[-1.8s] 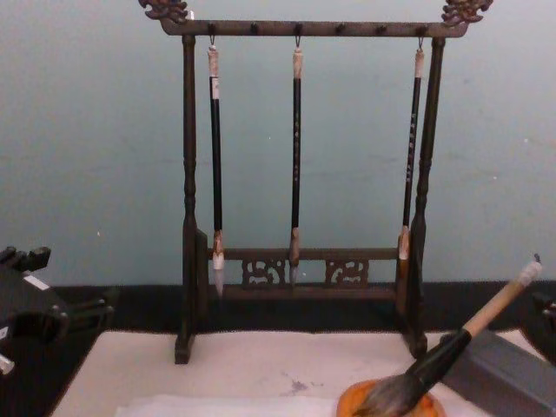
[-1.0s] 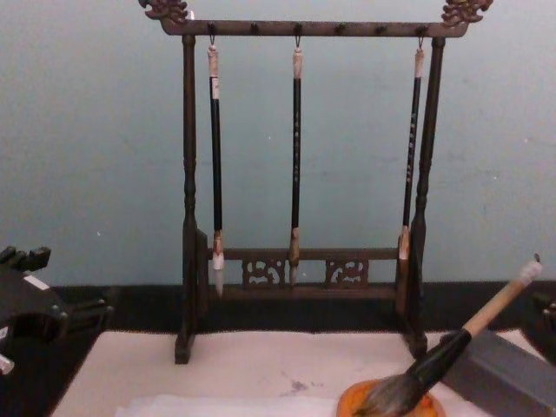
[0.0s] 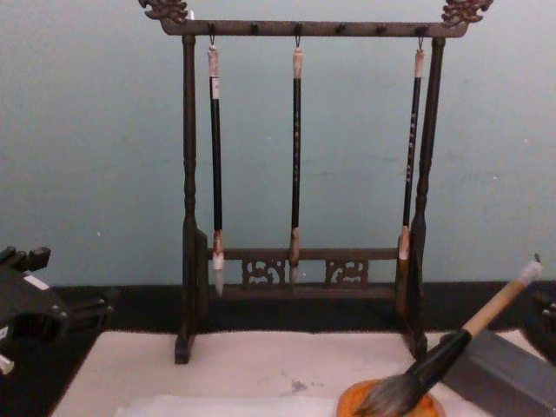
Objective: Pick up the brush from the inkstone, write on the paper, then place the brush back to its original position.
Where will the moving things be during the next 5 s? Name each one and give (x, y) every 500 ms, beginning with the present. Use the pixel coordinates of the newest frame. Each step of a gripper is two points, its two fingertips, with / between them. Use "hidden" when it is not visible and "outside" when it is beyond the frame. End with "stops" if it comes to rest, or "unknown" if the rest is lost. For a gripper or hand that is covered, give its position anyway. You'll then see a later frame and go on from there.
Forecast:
right gripper: (537, 303)/(554, 288) (537, 302)/(554, 288) (538, 301)/(554, 288) outside (545, 266)/(554, 311) (519, 260)/(544, 311) (498, 254)/(527, 308) (493, 254)/(522, 308) (495, 259)/(520, 305) (500, 269)/(518, 295) (497, 263)/(510, 277)

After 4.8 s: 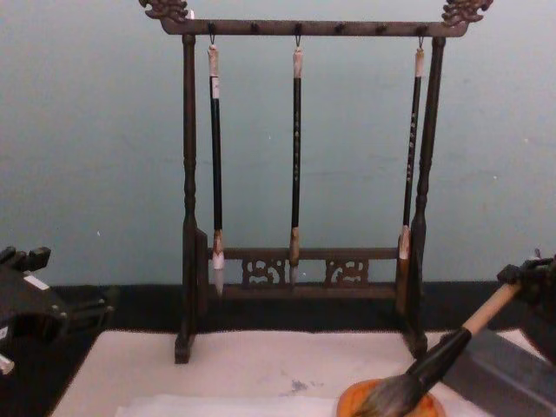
large calligraphy brush with wooden handle: (443, 347) (433, 326) (423, 304) (401, 280) (340, 264) (301, 276) (295, 300) (295, 310) (297, 315) (282, 304) (266, 297)
right gripper: (503, 275)/(516, 289) (489, 246)/(502, 258) (474, 216)/(488, 227) (444, 178)/(457, 186) (352, 146)/(364, 149) (293, 158)/(306, 158) (281, 189)/(295, 188) (277, 203)/(292, 200) (279, 209)/(294, 206) (260, 197)/(275, 193) (238, 189)/(254, 184)

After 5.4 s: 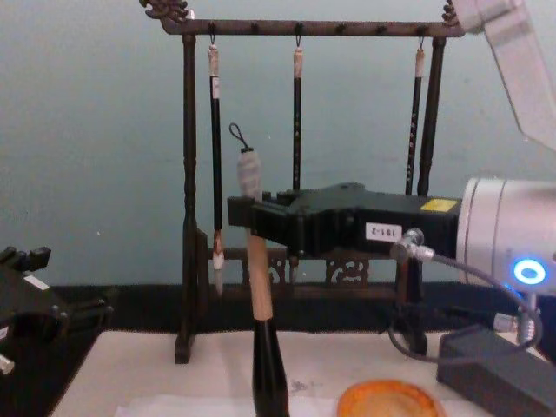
large calligraphy brush with wooden handle: (264, 315) (294, 318) (290, 295) (235, 299) (240, 320) (264, 319) (274, 312) (285, 305) (287, 292) (289, 279) (308, 262)
right gripper: (233, 211)/(248, 206) (262, 216)/(277, 211) (260, 190)/(275, 185) (203, 185)/(220, 180) (203, 212)/(220, 206) (228, 213)/(245, 207) (244, 205)/(260, 200) (259, 198)/(275, 194) (267, 180)/(282, 177) (275, 163)/(290, 161) (311, 144)/(326, 145)

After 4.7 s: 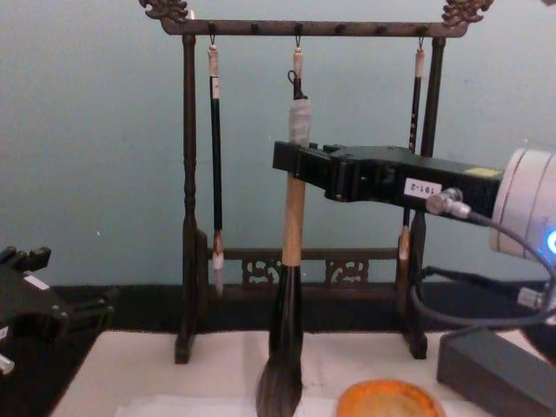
large calligraphy brush with wooden handle: (289, 274) (320, 254) (351, 235) (389, 226) (443, 261) (464, 305) (458, 336) (459, 345) (455, 343) (449, 339) (448, 341)
right gripper: (278, 155)/(293, 155) (333, 136)/(348, 139) (388, 116)/(403, 123) (445, 112)/(459, 122) (500, 167)/(515, 179) (517, 220)/(532, 232) (511, 248)/(525, 260) (512, 260)/(526, 272) (509, 263)/(523, 275) (504, 261)/(518, 274) (502, 263)/(517, 276)

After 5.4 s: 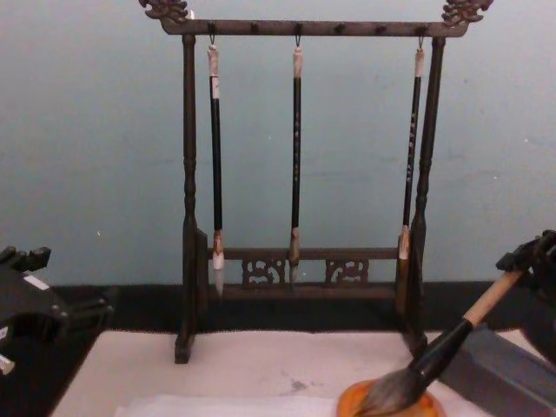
right gripper: (501, 263)/(516, 276) (493, 254)/(521, 297) (486, 242)/(520, 296) (507, 244)/(538, 297) (497, 246)/(547, 271) (478, 247)/(554, 239) (475, 278)/(554, 263) (477, 299)/(554, 282) stops

